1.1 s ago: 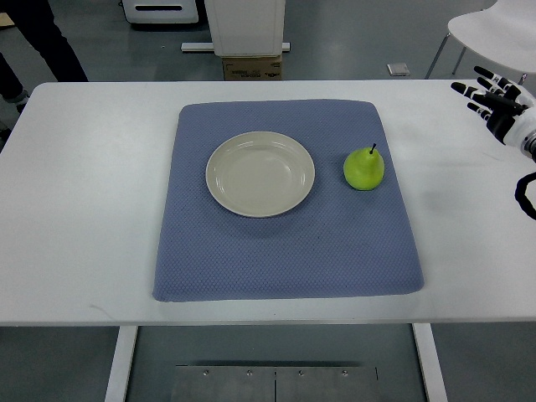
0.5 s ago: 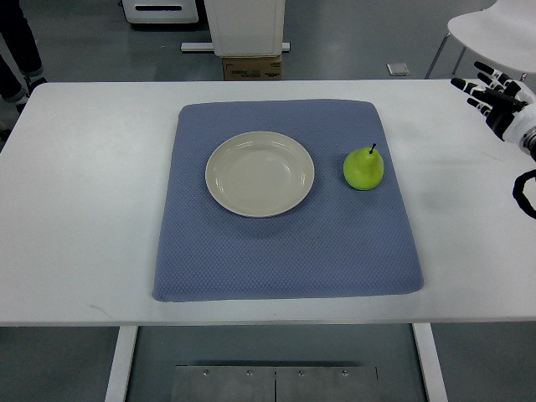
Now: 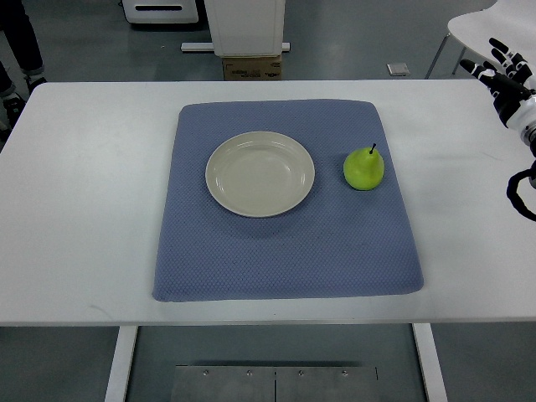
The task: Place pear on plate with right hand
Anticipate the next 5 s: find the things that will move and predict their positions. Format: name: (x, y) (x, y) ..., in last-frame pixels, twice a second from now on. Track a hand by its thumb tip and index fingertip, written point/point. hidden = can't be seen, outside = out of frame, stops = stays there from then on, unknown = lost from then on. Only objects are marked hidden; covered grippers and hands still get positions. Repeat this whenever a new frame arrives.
green pear: (363, 168) (363, 168) (363, 168) (363, 168) (363, 168) (363, 168) (363, 166) (358, 162) (366, 144) (367, 100) (295, 114)
black and white robot hand: (461, 63)/(491, 40) (453, 73)/(480, 47) (417, 113)/(433, 66) (403, 152)/(404, 100) (384, 166)/(378, 114) (359, 185)/(351, 135) (361, 186)/(352, 140) (356, 183)/(349, 143) (362, 165)/(357, 123) (363, 124)/(358, 78) (293, 138)/(284, 91)

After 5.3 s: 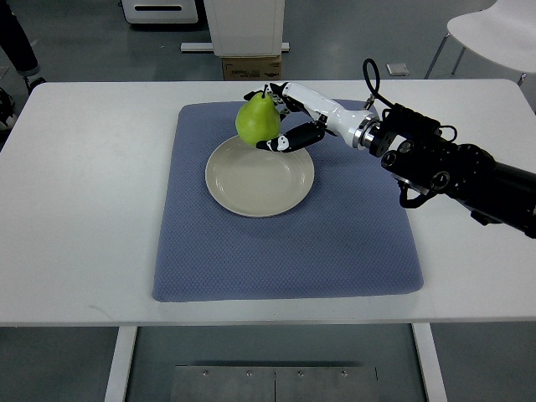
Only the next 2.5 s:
green pear: (258, 121) (262, 164) (265, 167) (266, 174) stops
black and white robot hand: (257, 145)/(245, 97) (262, 187)/(250, 142) (263, 189)/(253, 145) (267, 193)/(251, 138) (312, 124)/(311, 64) (395, 102)/(419, 66)

